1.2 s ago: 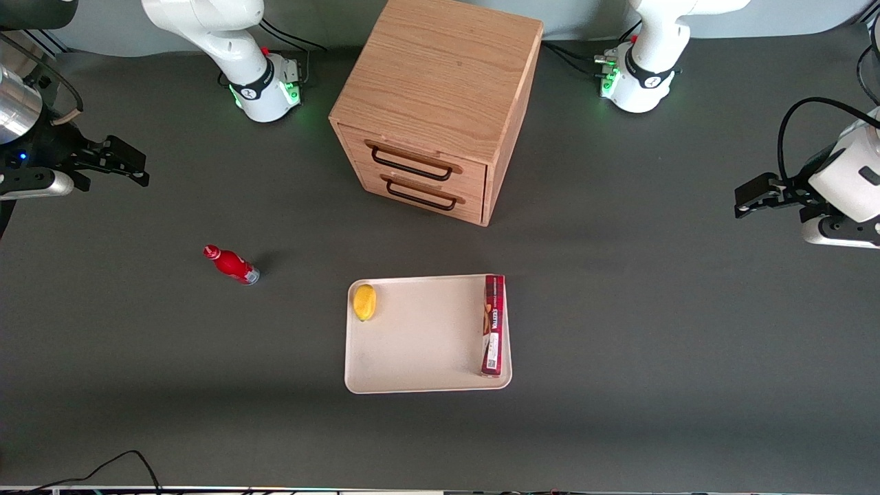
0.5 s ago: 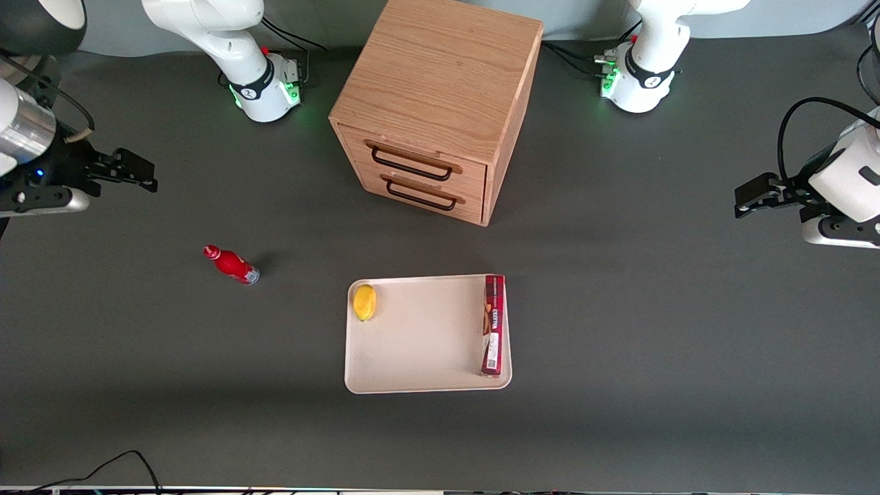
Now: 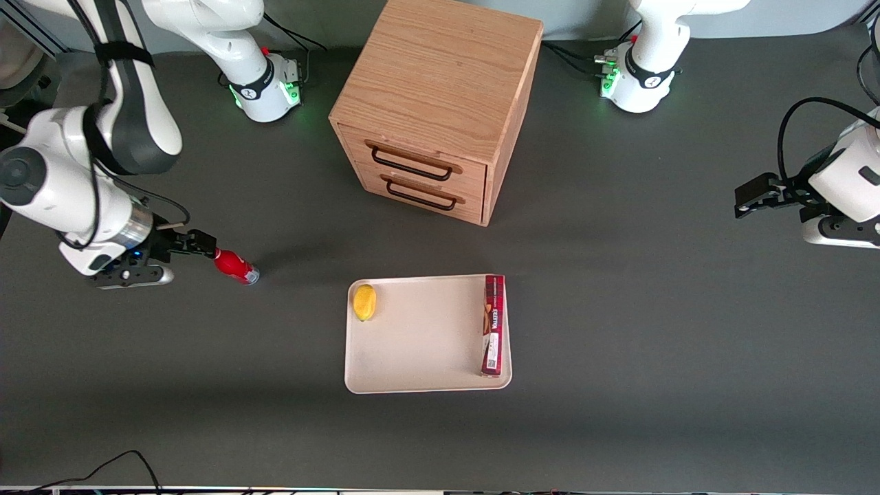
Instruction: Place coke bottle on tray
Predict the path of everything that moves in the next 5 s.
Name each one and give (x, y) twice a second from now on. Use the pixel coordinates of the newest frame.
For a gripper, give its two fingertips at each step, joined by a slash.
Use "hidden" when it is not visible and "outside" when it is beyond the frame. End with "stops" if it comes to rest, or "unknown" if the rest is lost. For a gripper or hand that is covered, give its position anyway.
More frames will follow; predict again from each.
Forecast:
red coke bottle: (234, 265) (234, 265) (234, 265) (234, 265) (211, 254) (187, 241) (140, 202) (228, 238) (286, 276) (327, 311) (368, 346)
left gripper: (217, 249)/(214, 257) (218, 250)/(214, 258) (218, 252)/(214, 258) (219, 253)/(213, 258) (194, 240)/(188, 247) (168, 224)/(161, 233) (111, 180)/(104, 188) (209, 220)/(202, 227) (274, 261)/(266, 268) (320, 299)/(312, 306) (367, 336)/(358, 343)

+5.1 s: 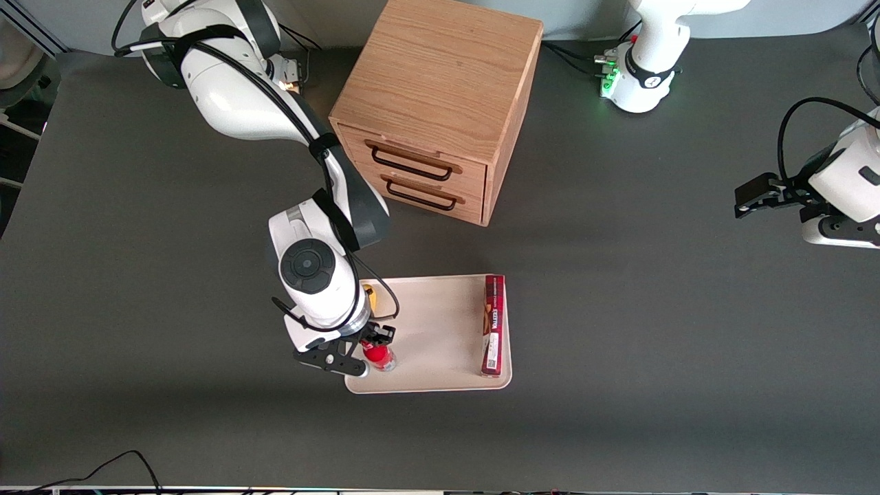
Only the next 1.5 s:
left gripper: (378, 345)/(369, 352) (346, 319)/(339, 327) (315, 293)/(309, 302) (213, 216)/(209, 226)

